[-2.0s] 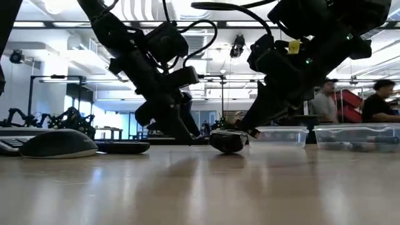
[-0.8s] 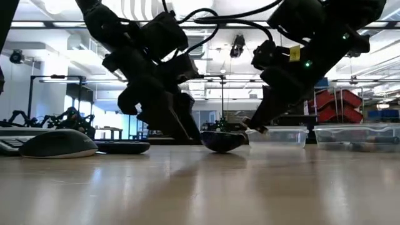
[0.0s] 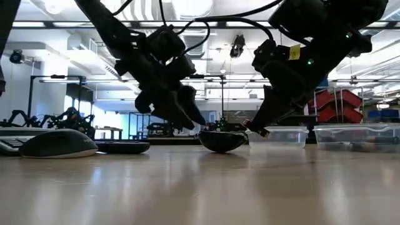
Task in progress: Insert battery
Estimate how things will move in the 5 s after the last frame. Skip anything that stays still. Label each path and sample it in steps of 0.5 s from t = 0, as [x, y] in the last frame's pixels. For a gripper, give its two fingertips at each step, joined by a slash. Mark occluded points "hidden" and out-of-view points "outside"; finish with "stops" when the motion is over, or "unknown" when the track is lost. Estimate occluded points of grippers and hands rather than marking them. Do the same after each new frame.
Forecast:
black wireless mouse: [223, 141] [223, 141] [227, 141] [227, 142] [227, 142] [227, 141] [227, 141] [231, 141] stops
left gripper: [193, 128]/[205, 124] [193, 142]/[203, 135] [190, 142]/[200, 138] [194, 140]/[202, 136] [204, 135]/[209, 132] [214, 133]/[218, 130] [217, 146]/[219, 139] [216, 144]/[219, 138] [214, 142]/[217, 138] [216, 141]/[219, 137] [220, 140]/[223, 136]

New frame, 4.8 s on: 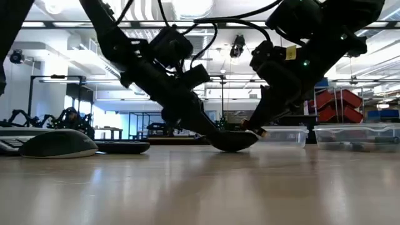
black wireless mouse: [232, 141] [234, 140] [234, 141] [241, 141] [245, 141] [246, 142] [245, 142] [243, 142] [243, 142] [243, 139] [241, 132]
black and copper battery: [254, 128] [254, 128] [254, 128] [254, 128] [249, 130] [246, 132] [245, 132] [245, 131] [245, 131] [244, 126] [240, 112]
left gripper: [219, 140]/[223, 136] [221, 141]/[224, 136] [220, 141]/[224, 137] [226, 143]/[224, 134] [228, 144]/[226, 133] [231, 144]/[228, 131] [232, 147]/[231, 131] [233, 152]/[234, 136] [239, 149]/[237, 134] [244, 143]/[240, 129] [246, 137]/[241, 125]
right gripper: [249, 131]/[246, 127] [249, 131]/[246, 127] [249, 131]/[246, 127] [249, 131]/[246, 126] [243, 132]/[239, 128] [239, 133]/[235, 129] [239, 134]/[235, 129] [239, 134]/[236, 129] [239, 134]/[236, 129] [238, 128]/[235, 124] [235, 114]/[232, 109]

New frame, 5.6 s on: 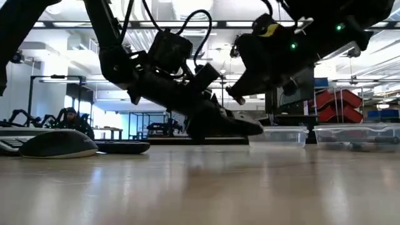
black wireless mouse: [239, 124] [241, 107] [242, 103] [242, 103] [242, 103] [244, 103] [248, 101] [251, 104] [251, 109] [250, 118] [248, 127]
black and copper battery: [236, 96] [233, 90] [233, 88] [232, 88] [232, 88] [232, 89] [236, 90] [238, 93] [237, 98] hidden hidden
left gripper: [249, 129]/[242, 121] [251, 109]/[245, 104] [252, 105]/[246, 100] [252, 104]/[246, 100] [252, 104]/[246, 100] [253, 104]/[247, 100] [255, 104]/[250, 99] [255, 107]/[250, 101] [253, 112]/[249, 106] [249, 122]/[246, 114] [245, 131]/[244, 123]
right gripper: [231, 96]/[228, 92] [229, 89]/[226, 85] [229, 86]/[226, 83] [230, 86]/[226, 81] [232, 86]/[226, 79] [236, 83]/[225, 78] [243, 72]/[236, 67] [244, 76]/[241, 72] [239, 91]/[237, 88] [234, 105]/[232, 101] [232, 113]/[230, 109]

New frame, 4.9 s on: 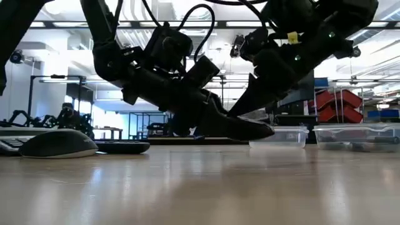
black wireless mouse: [248, 129] [249, 119] [242, 110] [240, 95] [237, 84] [232, 90] [207, 108] [182, 125] [167, 134] [161, 137] [163, 137]
left gripper: [244, 133]/[243, 125] [247, 123]/[248, 116] [242, 116]/[240, 103] [244, 103]/[238, 84] [241, 91]/[236, 63] [223, 82]/[221, 50] [193, 92]/[193, 72] [164, 101]/[164, 94] [149, 109]/[151, 107] [146, 115]/[149, 113] [145, 116]/[148, 113]
right gripper: [229, 118]/[227, 114] [243, 91]/[241, 88] [246, 96]/[241, 88] [244, 100]/[235, 86] [240, 89]/[231, 73] [233, 96]/[225, 81] [210, 112]/[197, 97] [187, 127]/[168, 112] [175, 133]/[152, 123] [171, 134]/[146, 128] [174, 135]/[145, 128]

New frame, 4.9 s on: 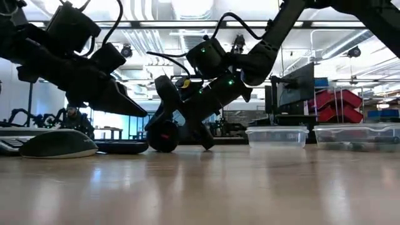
black wireless mouse: [163, 137] [162, 136] [153, 137] [173, 141] [180, 140] [186, 141] [190, 141] [190, 141] [185, 141] [158, 142] [154, 142]
left gripper: [145, 116]/[148, 113] [145, 116]/[148, 113] [145, 116]/[148, 113] [145, 116]/[148, 113] [151, 116]/[154, 112] [165, 134]/[168, 132] [173, 148]/[176, 145] [162, 137]/[164, 134] [161, 116]/[163, 113] [161, 121]/[164, 118] [171, 127]/[174, 124]
right gripper: [174, 135]/[145, 129] [174, 134]/[146, 126] [159, 124]/[148, 121] [159, 134]/[156, 130] [166, 114]/[161, 110] [186, 127]/[181, 123] [203, 136]/[199, 134] [208, 136]/[204, 134] [198, 141]/[195, 138] [158, 150]/[155, 147] [155, 139]/[152, 135]

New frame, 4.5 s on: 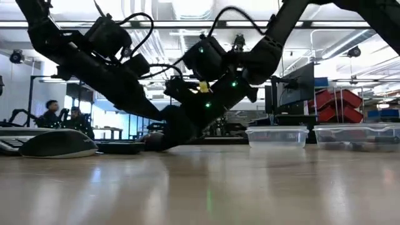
black wireless mouse: [157, 142] [154, 142] [135, 141] [118, 141] [101, 141] stops
left gripper: [161, 121]/[164, 118] [171, 127]/[174, 124] [175, 146]/[178, 143] [148, 146]/[152, 144] [130, 117]/[134, 112] [131, 74]/[132, 66] [119, 57]/[116, 48] [107, 52]/[103, 43] [104, 52]/[101, 45] [108, 62]/[106, 55] [111, 73]/[108, 66]
right gripper: [157, 151]/[154, 147] [155, 138]/[152, 135] [144, 134]/[141, 130] [164, 122]/[160, 118] [224, 99]/[221, 95] [280, 86]/[277, 82] [313, 76]/[311, 72] [327, 43]/[325, 39] [327, 47]/[326, 43] stops

